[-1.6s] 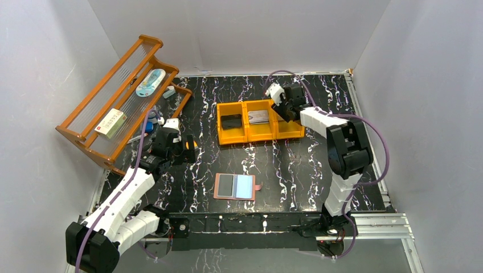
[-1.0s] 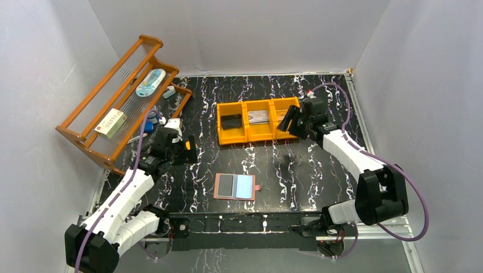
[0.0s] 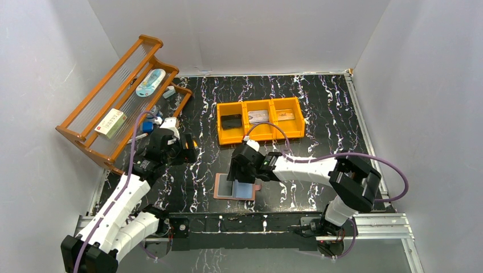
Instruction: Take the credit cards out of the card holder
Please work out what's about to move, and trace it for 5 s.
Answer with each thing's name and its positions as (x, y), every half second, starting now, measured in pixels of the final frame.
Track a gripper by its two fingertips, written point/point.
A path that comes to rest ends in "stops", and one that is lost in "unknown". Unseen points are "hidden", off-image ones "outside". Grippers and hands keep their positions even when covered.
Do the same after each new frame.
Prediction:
robot's left gripper: (176, 154)/(197, 153) (209, 170)/(219, 168) (215, 180)/(224, 177) (219, 189)/(225, 188) (220, 190)/(223, 189) (219, 190)/(222, 190) (217, 187)/(220, 187) (222, 182)/(229, 181) (223, 185)/(230, 184) (218, 186)/(227, 186) (221, 189)/(227, 190)

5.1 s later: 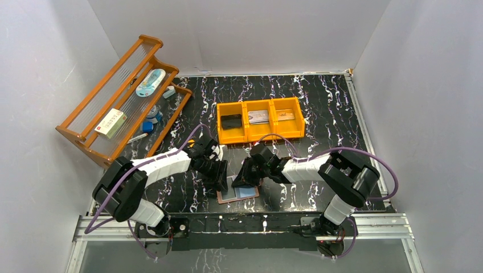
robot's left gripper: (221, 190)/(227, 190) (220, 192)/(224, 192) (220, 192)/(226, 192) (220, 192)/(225, 192) (220, 192)/(224, 192) (219, 191)/(227, 191) (227, 181)/(236, 181) (224, 188)/(233, 188) stops

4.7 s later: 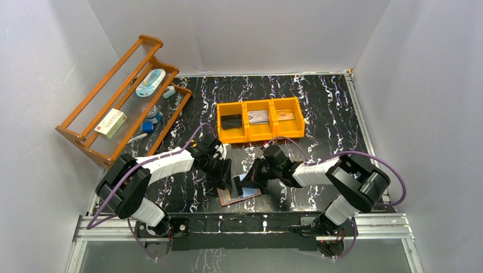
black credit card: (235, 187) (236, 187) (236, 187) (236, 187) (236, 186) (242, 179) (244, 159) (246, 138) hidden hidden hidden
robot's left gripper: (224, 188)/(231, 189) (223, 185)/(233, 185) (230, 182)/(240, 183) (229, 189)/(235, 189) (228, 189)/(234, 189) (225, 186)/(233, 186) (210, 157)/(231, 158) (170, 147)/(192, 142) (163, 154)/(186, 147) (161, 153)/(184, 146) (157, 152)/(181, 145)
robot's right gripper: (240, 184)/(240, 184) (240, 184)/(240, 184) (240, 184)/(240, 184) (238, 184)/(240, 186) (238, 184)/(238, 184) (246, 177)/(246, 177) (256, 158)/(256, 158) (251, 138)/(251, 138) (237, 121)/(237, 121) (232, 118)/(232, 118) (231, 116)/(231, 116)

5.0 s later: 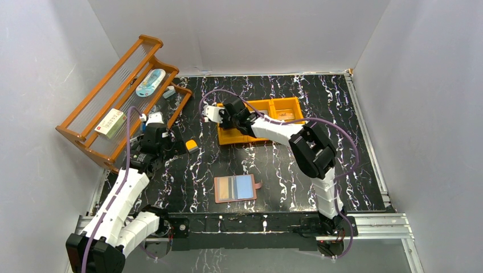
robot's right gripper: (231, 116)/(231, 116) (231, 117)/(231, 115) (229, 121)/(231, 114) (230, 118)/(235, 113) (228, 129)/(233, 128) (228, 131)/(235, 130) (226, 125)/(237, 124) (224, 126)/(235, 126) (222, 123)/(235, 122) (222, 157)/(236, 154) (217, 187)/(234, 182)

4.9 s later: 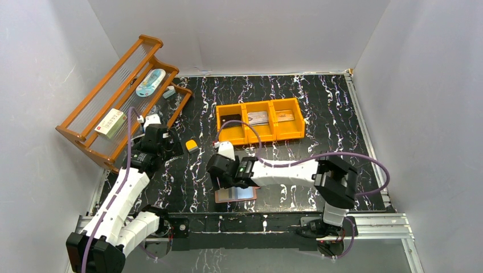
brown card holder: (235, 189) (233, 188) (230, 187) (227, 186) stops
gold credit card: (225, 188) (222, 187) (220, 186) (218, 186) (217, 185) (217, 184) (217, 184) (216, 184) (216, 184) (219, 184) (226, 185)
robot's left gripper: (153, 154)/(176, 147) (147, 156)/(171, 146) (148, 156)/(171, 147) (152, 157)/(175, 149) (167, 156)/(189, 149) (195, 174)/(209, 166) (201, 185)/(212, 178) (208, 189)/(215, 185) (216, 186)/(217, 186) (218, 186)/(222, 185) (228, 186)/(234, 185)
robot's right gripper: (216, 183)/(231, 179) (216, 185)/(231, 181) (217, 184)/(230, 182) (212, 182)/(224, 181) (212, 181)/(223, 181) (213, 180)/(223, 181) (213, 179)/(223, 181) (212, 179)/(223, 181) (212, 179)/(223, 181) (215, 174)/(229, 177) (236, 173)/(249, 177)

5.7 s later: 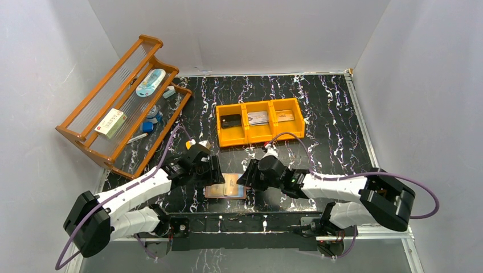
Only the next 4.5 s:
robot's left gripper: (211, 183)/(223, 181) (213, 180)/(225, 177) (218, 182)/(230, 179) (221, 185)/(229, 183) (225, 188)/(228, 187) (225, 187)/(226, 187) (221, 187)/(222, 186) (222, 187)/(223, 187) stops
robot's right gripper: (237, 181)/(245, 184) (230, 180)/(237, 181) (231, 181)/(238, 184) (232, 181)/(238, 184) (231, 181)/(238, 184) (232, 181)/(238, 184) (233, 181)/(240, 184) (228, 180)/(235, 181) stops

